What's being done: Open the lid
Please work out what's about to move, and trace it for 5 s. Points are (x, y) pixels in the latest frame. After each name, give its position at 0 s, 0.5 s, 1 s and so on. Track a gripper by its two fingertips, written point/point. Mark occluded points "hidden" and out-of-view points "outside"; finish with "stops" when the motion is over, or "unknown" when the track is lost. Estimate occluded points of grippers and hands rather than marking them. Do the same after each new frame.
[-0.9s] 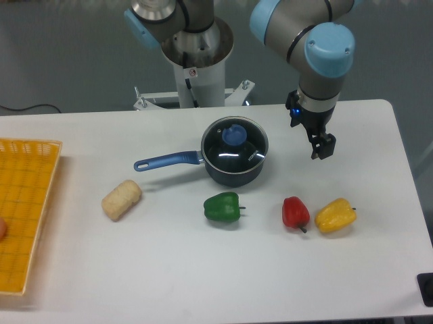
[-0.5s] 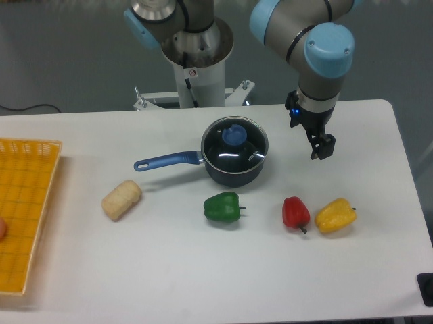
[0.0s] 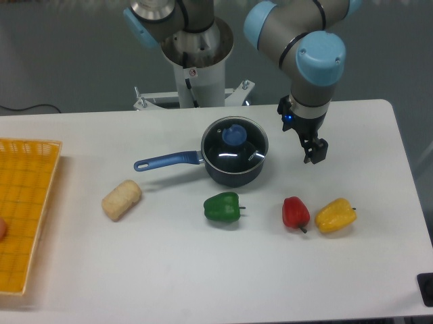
gripper: (308, 160)/(288, 131) (296, 160)/(277, 131) (276, 151)/(259, 122) (255, 144)/(241, 114) (249, 146)/(235, 118) (250, 152)/(236, 124) (244, 153)/(231, 124) (243, 151)/(230, 123) (242, 150)/(230, 126) (242, 147)/(233, 129) (245, 147)/(236, 129)

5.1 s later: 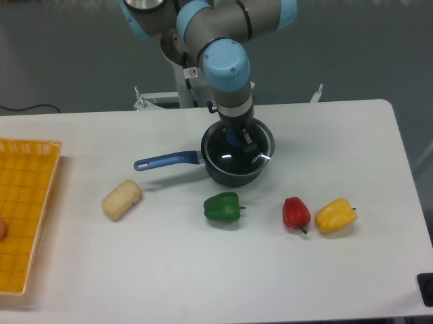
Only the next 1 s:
glass pot lid with blue knob: (239, 146) (247, 154) (254, 167)
gripper: (247, 145)/(238, 127) (256, 153)/(245, 136) (262, 166)/(251, 150)

